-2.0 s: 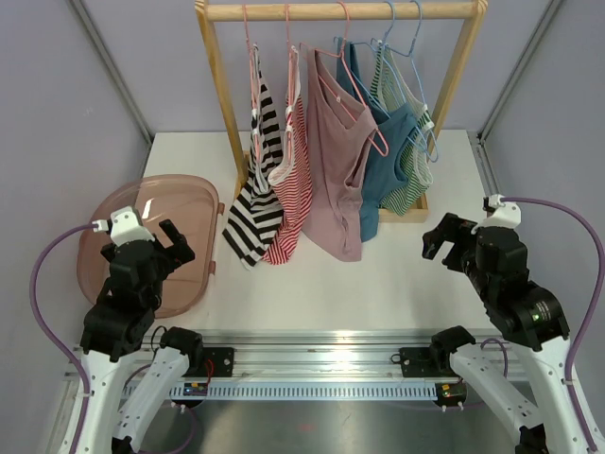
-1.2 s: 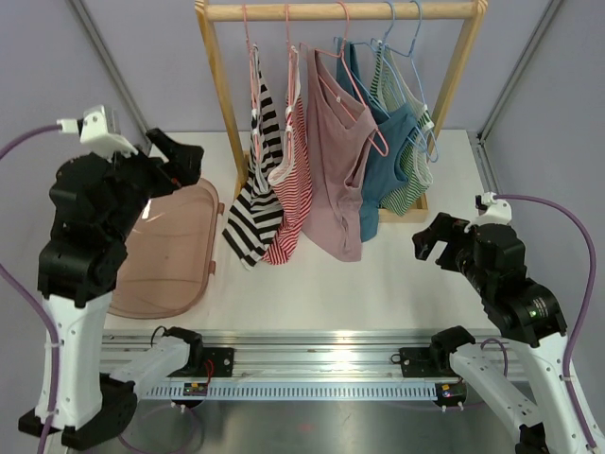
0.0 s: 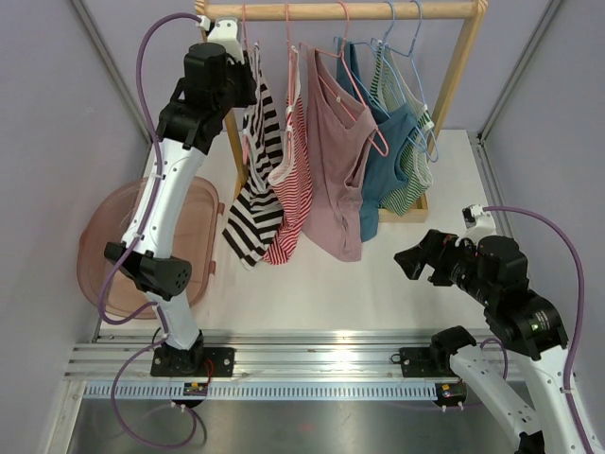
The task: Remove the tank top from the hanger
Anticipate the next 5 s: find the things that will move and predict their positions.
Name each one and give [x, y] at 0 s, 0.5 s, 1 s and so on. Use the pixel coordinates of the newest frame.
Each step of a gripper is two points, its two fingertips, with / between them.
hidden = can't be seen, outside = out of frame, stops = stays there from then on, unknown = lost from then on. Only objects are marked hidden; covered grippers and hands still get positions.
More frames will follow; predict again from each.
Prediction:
black-and-white striped tank top: [257, 187] [257, 184] [242, 157] [208, 227] [244, 286] [248, 290] [250, 289] [256, 286] [264, 281] [272, 270] [317, 267]
pink wire hanger: [249, 87] [251, 83] [211, 80] [155, 180] [233, 267] [250, 268] [250, 266] [250, 265] [257, 256] [269, 229] [252, 141]
robot's left gripper: [247, 83]/[254, 83] [251, 80]/[252, 80] [216, 68]/[217, 68] [166, 172]/[166, 173] [241, 265]/[241, 265] [261, 263]/[261, 263] [261, 261]/[261, 262] [260, 261]/[260, 261] [261, 264]/[261, 264] [259, 247]/[259, 248] [256, 164]/[256, 164]
robot's right gripper: [397, 255]/[426, 258] [396, 256]/[426, 259] [398, 254]/[427, 256] [369, 249]/[388, 244] [343, 255]/[356, 250] [302, 265]/[324, 262] [303, 246]/[327, 244] [320, 239]/[324, 239] [346, 233]/[346, 233] [357, 220]/[357, 220] [352, 208]/[352, 208]

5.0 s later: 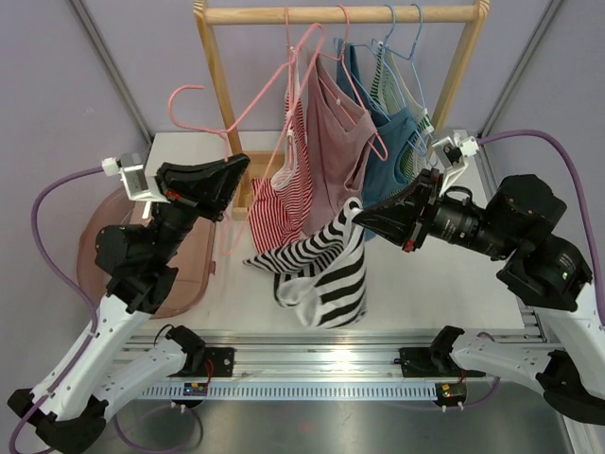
black-and-white striped tank top: [321, 267] [351, 301] [347, 301] [350, 302] [350, 302] [350, 302] [345, 303] [324, 295] [265, 264] [182, 242] [155, 255]
pink wire hanger: [251, 132] [181, 127] [221, 151] [225, 92] [235, 80] [243, 81] stops
robot's left gripper: [246, 156]/[246, 156] [184, 151]/[185, 151] [223, 151]/[224, 151] [229, 84]/[229, 84] [239, 84]/[240, 83] [219, 101]/[254, 93] [163, 170]/[201, 166] [162, 235]/[199, 233] [137, 244]/[175, 238] [74, 271]/[106, 266] [96, 259]/[132, 256]
robot's right gripper: [352, 213]/[352, 213] [345, 269]/[345, 269] [348, 276]/[378, 270] [360, 274]/[388, 270] [353, 284]/[380, 279] [343, 293]/[375, 289] [336, 302]/[365, 297] [335, 298]/[336, 298] [275, 261]/[276, 260] [168, 217]/[169, 216] [170, 238]/[196, 221]

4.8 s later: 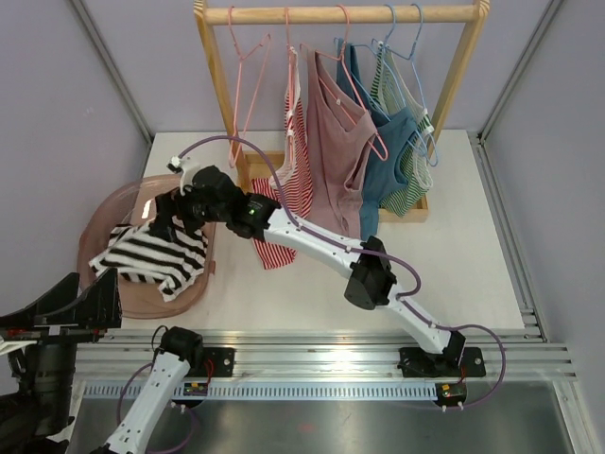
red-and-white striped tank top: [285, 184] [285, 184] [285, 184] [285, 184] [285, 184] [282, 181] [279, 174] [266, 166] [265, 214] [264, 248] [267, 248]
pink wire hanger: [290, 88] [290, 88] [290, 88] [290, 88] [290, 88] [284, 88] [276, 86] [255, 101] [249, 189] [250, 246] [248, 252]
robot's left gripper: [76, 271]/[111, 266] [147, 224]/[180, 239] [200, 128]/[230, 135] [249, 67]/[287, 69] [278, 80]/[298, 81] [286, 80]/[287, 80] [281, 71]/[282, 71] [258, 79]/[259, 79] [247, 189]/[248, 189] [251, 234]/[251, 234] [251, 242]/[251, 242]
robot's right gripper: [151, 232]/[177, 216] [213, 230]/[239, 208] [311, 272]/[340, 256] [349, 287]/[376, 276] [351, 295]/[377, 285] [338, 299]/[364, 288] [339, 298]/[364, 287] [341, 295]/[366, 283] [334, 262]/[360, 251] [303, 226]/[336, 220] [297, 212]/[318, 209]

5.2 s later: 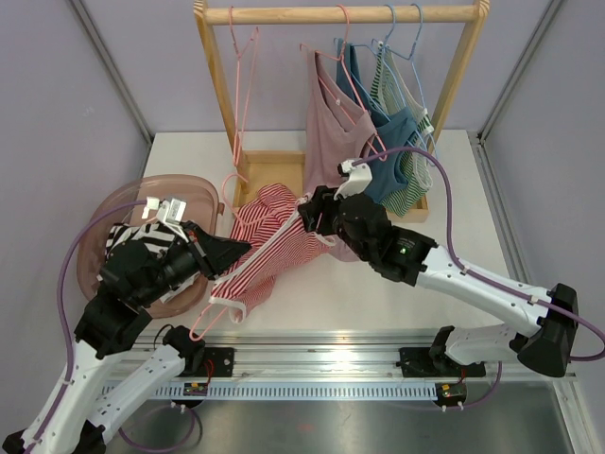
red-and-white striped tank top: [268, 248] [268, 248] [268, 247] [275, 244] [275, 239] [267, 231] [280, 240] [296, 259] [309, 265] [329, 295] [320, 310]
pink wire hanger: [247, 254] [247, 254] [247, 254] [247, 255] [260, 225] [278, 151] [247, 101] [233, 117] [223, 143] [234, 141] [258, 129]
robot's left gripper: [250, 243]/[250, 243] [251, 244]/[251, 244] [251, 245]/[251, 245] [250, 247]/[250, 247] [253, 238]/[253, 238] [279, 167]/[279, 167] [244, 118]/[244, 118] [238, 135]/[238, 135] [222, 152]/[222, 152] [234, 145]/[234, 145] [253, 133]/[253, 134]
robot's right gripper: [301, 207]/[320, 205] [297, 206]/[314, 204] [294, 210]/[301, 209] [322, 203]/[322, 203] [322, 207]/[322, 207] [311, 231]/[311, 231] [358, 274]/[358, 274] [359, 272]/[359, 272] [365, 249]/[365, 249] [360, 249]/[360, 249] [323, 284]/[350, 274]

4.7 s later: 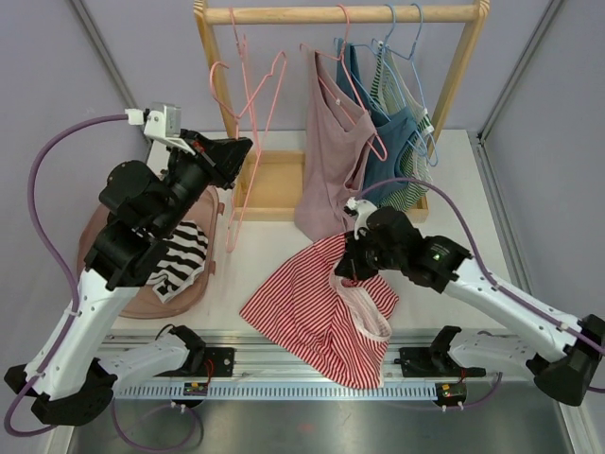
red-and-white striped tank top: [320, 310] [320, 310] [320, 310] [320, 310] [320, 310] [319, 309] [307, 301] [295, 278] [241, 243] [181, 243] [177, 254]
pink wire hanger: [250, 142] [266, 117] [265, 91] [262, 81] [265, 80] [269, 81] stops
robot's left gripper: [249, 139]/[249, 139] [263, 117]/[263, 116] [271, 85]/[271, 85] [266, 74]/[267, 74] [257, 82]/[288, 75] [208, 117]/[242, 119] [161, 201]/[199, 204] [137, 254]/[173, 246] [105, 266]/[138, 255] [64, 287]/[93, 276] [73, 283]/[105, 273]
robot's right gripper: [338, 271]/[338, 271] [340, 271]/[368, 261] [357, 272]/[384, 263] [347, 282]/[374, 273] [338, 289]/[368, 282] [336, 306]/[366, 298] [329, 305]/[329, 305] [292, 253]/[292, 253] [223, 220]/[223, 220] [154, 221]/[154, 221] [165, 254]/[187, 230]

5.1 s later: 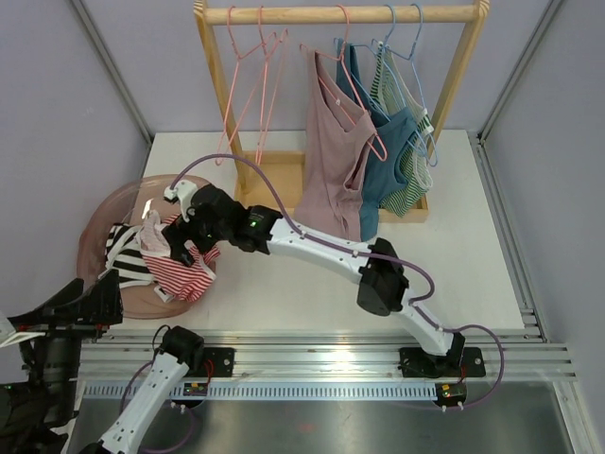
mauve tank top: [336, 165] [336, 165] [336, 165] [336, 165] [335, 165] [333, 166] [329, 165] [332, 162] [340, 166] [357, 200] [380, 244]
pink wire hanger: [346, 86] [346, 86] [346, 86] [346, 86] [346, 86] [341, 88] [335, 88] [338, 79] [352, 91] [373, 146] [395, 208]
robot's left gripper: [80, 277]/[113, 268] [163, 234]/[194, 241] [225, 183]/[253, 187] [210, 219]/[243, 223] [209, 242]/[242, 249] [210, 242]/[243, 250] [213, 244]/[246, 252] [214, 244]/[246, 252] [214, 243]/[246, 252] [210, 206]/[242, 215] [248, 167]/[281, 183]
robot's right gripper: [173, 256]/[195, 231] [233, 242]/[260, 213] [349, 254]/[382, 238] [372, 185]/[416, 175] [346, 111]/[384, 100] [340, 103]/[349, 99] [343, 99]/[344, 99] [343, 87]/[345, 86] [354, 91]/[356, 91] [384, 164]/[385, 164] [411, 232]/[411, 231]

